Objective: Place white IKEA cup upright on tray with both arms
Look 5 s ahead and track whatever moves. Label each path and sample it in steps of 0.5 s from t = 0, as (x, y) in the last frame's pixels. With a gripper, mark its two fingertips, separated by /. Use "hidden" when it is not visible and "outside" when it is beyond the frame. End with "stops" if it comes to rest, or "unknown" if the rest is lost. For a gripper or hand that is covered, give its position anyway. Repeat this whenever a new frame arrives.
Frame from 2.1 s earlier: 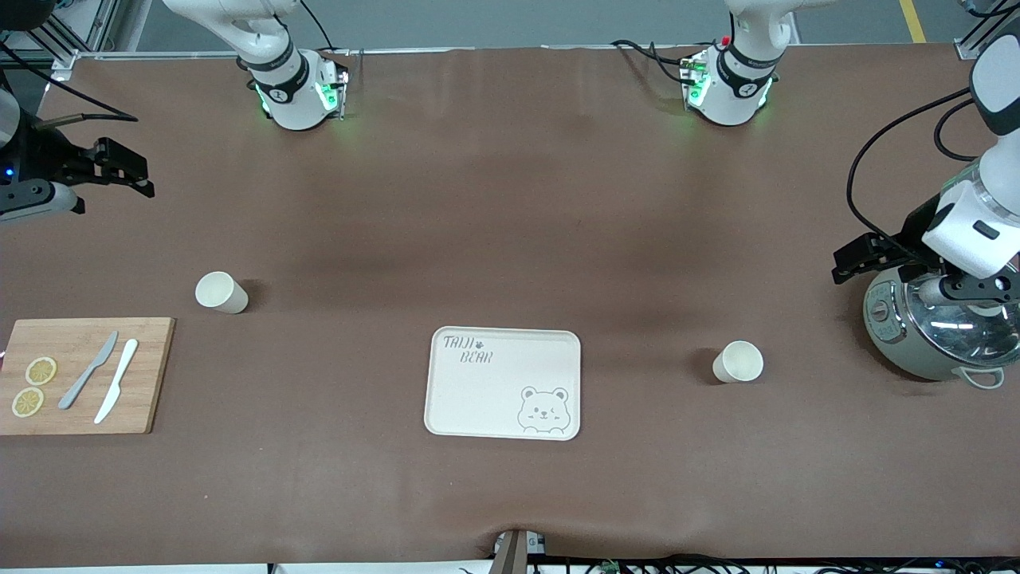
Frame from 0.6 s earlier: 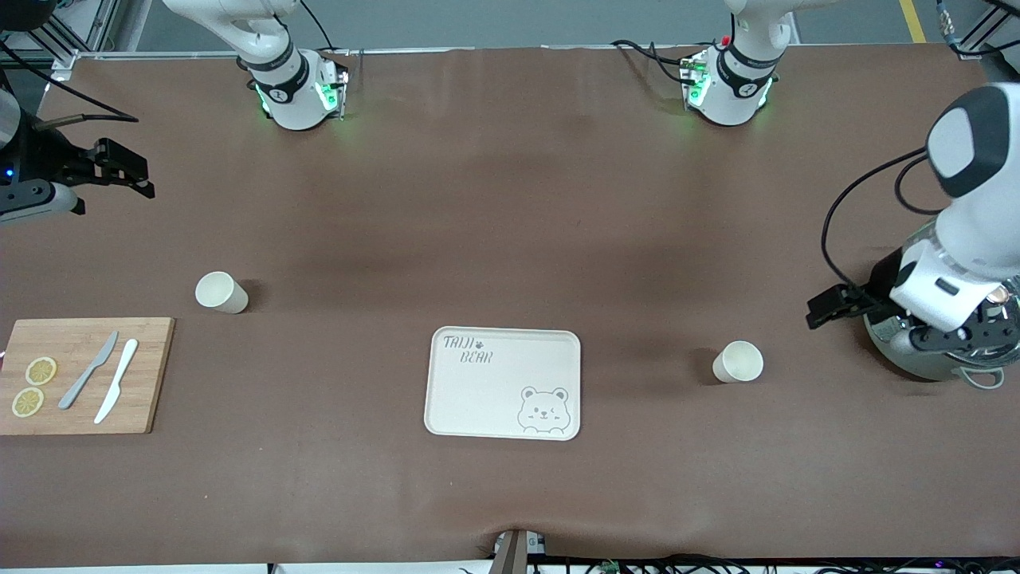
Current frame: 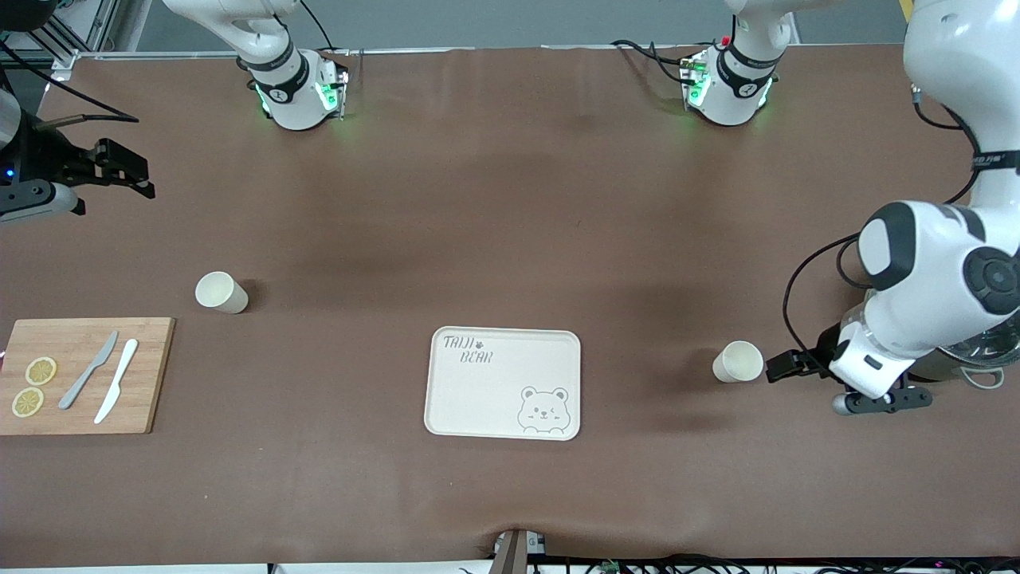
robot's left gripper: (771, 377)/(819, 373) (750, 374)/(800, 375) (741, 368)/(790, 370) (739, 370)/(786, 371) (742, 370)/(788, 370) (738, 369)/(782, 369) (737, 368)/(781, 368) (741, 369)/(784, 368) (746, 371)/(772, 370) (755, 371)/(760, 371) (755, 373)/(757, 373)

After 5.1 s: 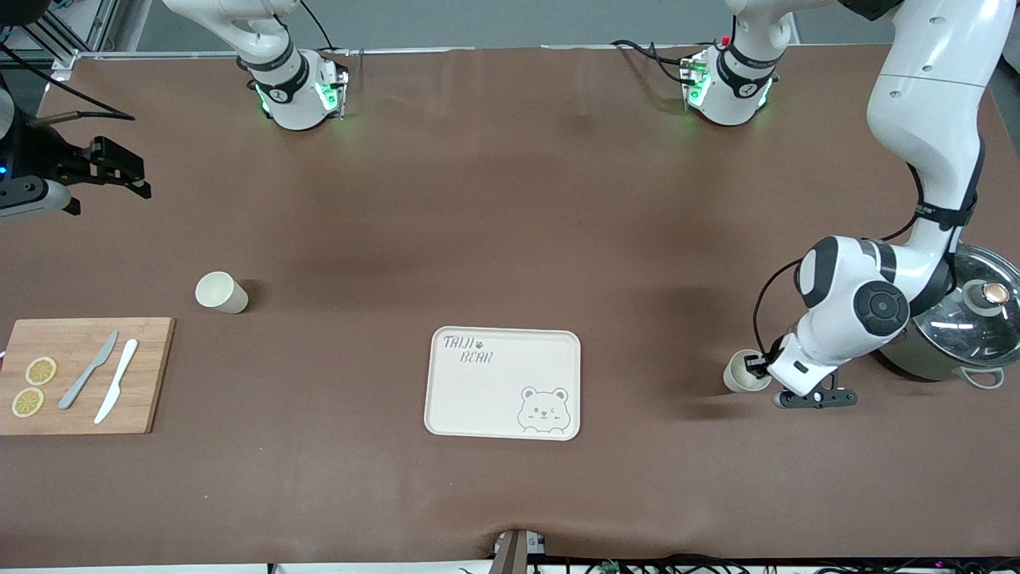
white cup: (747, 371) (726, 362) (687, 353) (637, 352) (593, 356) (562, 363) (554, 367) (548, 369) (542, 371) stops
robot's left gripper: (758, 375)/(760, 375) (748, 365)/(750, 365) (698, 354)/(700, 353) (638, 346)/(640, 345) (598, 350)/(600, 349) (574, 364)/(576, 364) (564, 366)/(565, 366) (557, 369)/(559, 369) (551, 370)/(553, 370) stops
robot's right gripper: (83, 208)/(147, 193) (83, 209)/(148, 193) (82, 209)/(146, 193) (82, 210)/(147, 195) (83, 211)/(148, 195) (80, 214)/(145, 199) (77, 218)/(143, 204) (92, 233)/(154, 219) (111, 256)/(168, 244) (115, 265)/(171, 254) (123, 280)/(176, 271)

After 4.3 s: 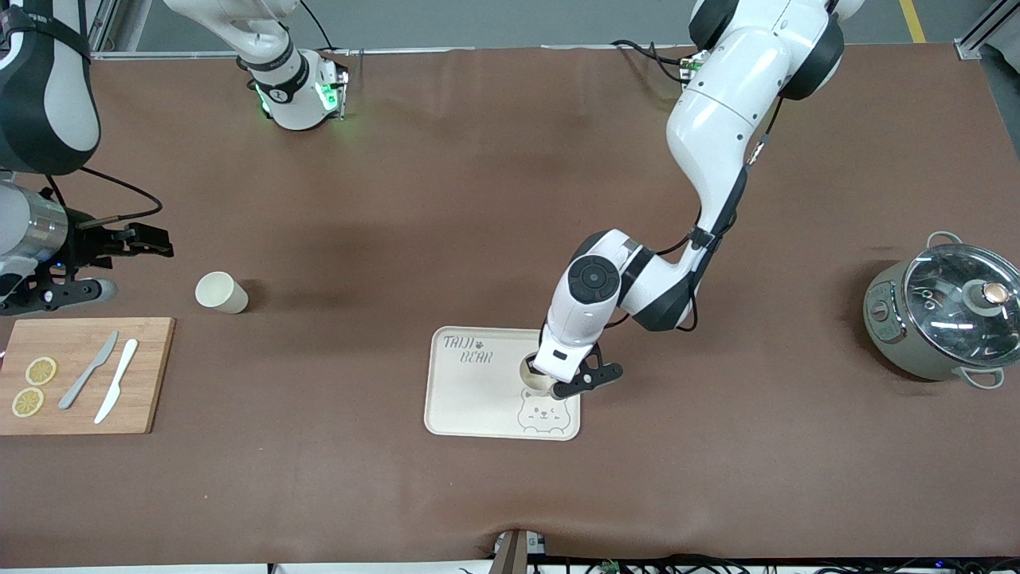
robot's left gripper: (550, 372)/(552, 371) (549, 375)/(551, 374) (553, 380)/(555, 379) (538, 381)/(561, 373) (534, 390)/(576, 376) (591, 364)/(642, 349) (720, 341)/(781, 338) (845, 332)/(910, 332) (872, 291)/(939, 289) (863, 277)/(923, 268) (822, 271)/(881, 264)
robot's right gripper: (113, 262)/(169, 250) (116, 274)/(170, 264) (130, 286)/(181, 278) (141, 288)/(189, 281) (146, 289)/(191, 285) (157, 290)/(200, 288) (173, 290)/(212, 288) (191, 294)/(213, 293) (203, 294)/(208, 294) stops

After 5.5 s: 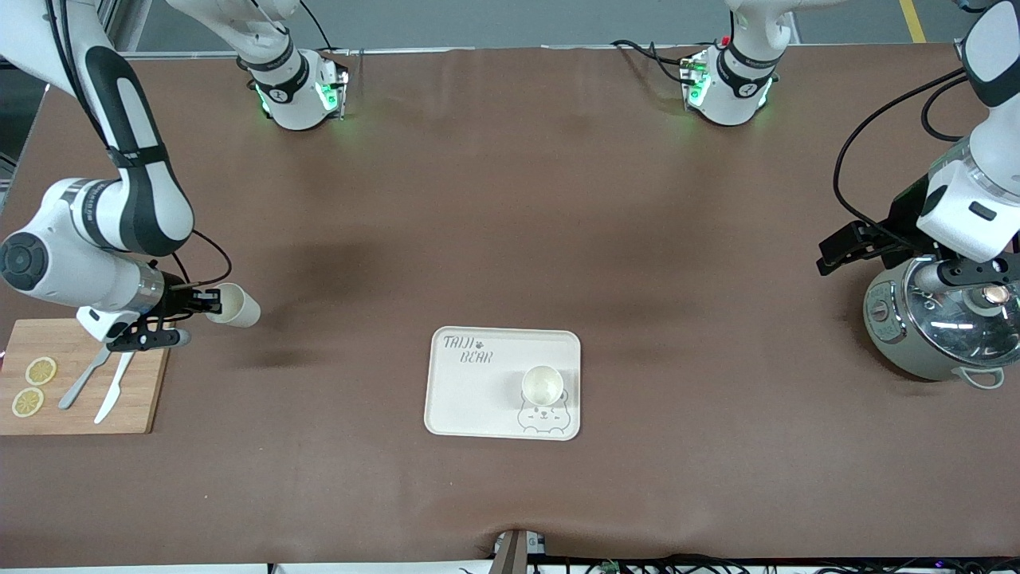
white cup: (233, 305) (243, 311) (273, 318) (324, 324) (375, 330) (420, 335) (451, 342) (457, 348) stops
robot's left gripper: (822, 270)/(881, 264) (822, 271)/(881, 265) (824, 276)/(883, 270) (833, 280)/(890, 272) (837, 280)/(894, 272) (839, 283)/(896, 274) (839, 284)/(896, 276) (828, 286)/(885, 278) (829, 288)/(885, 281) stops
robot's right gripper: (215, 309)/(217, 308) (227, 314)/(229, 314) (258, 318)/(260, 318) (317, 324)/(319, 325) (360, 325)/(361, 326) (414, 330)/(416, 331) (441, 337)/(442, 338) (446, 341)/(447, 342) (449, 345)/(451, 346) (437, 340)/(458, 352) (418, 325)/(457, 347)

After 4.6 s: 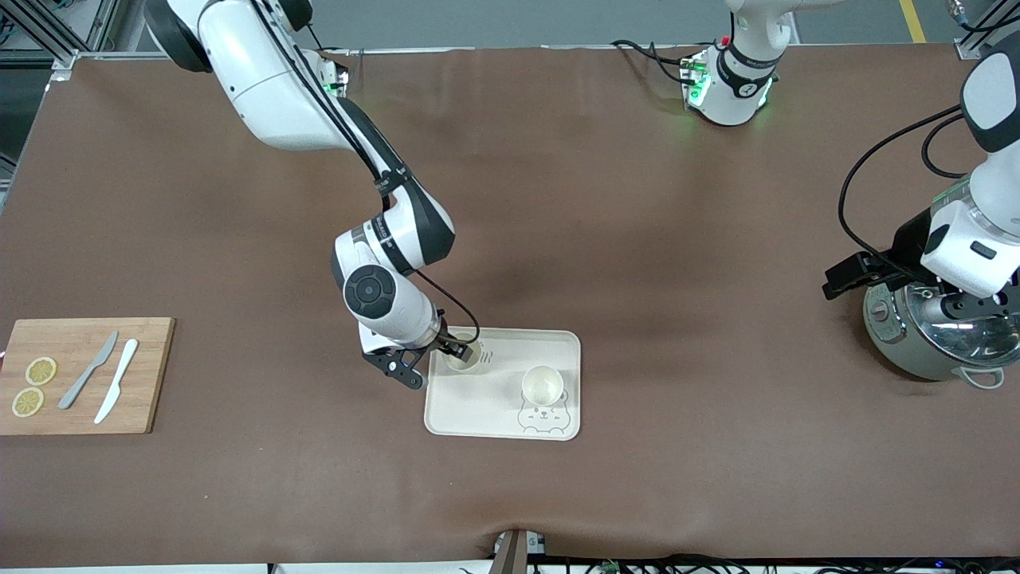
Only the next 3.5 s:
robot's right gripper: (433, 336)/(461, 353) (411, 325)/(450, 348) (387, 329)/(429, 351) (315, 323)/(363, 339) (265, 304)/(318, 313) (218, 282)/(275, 286) (175, 254)/(235, 253) (123, 230)/(186, 225)

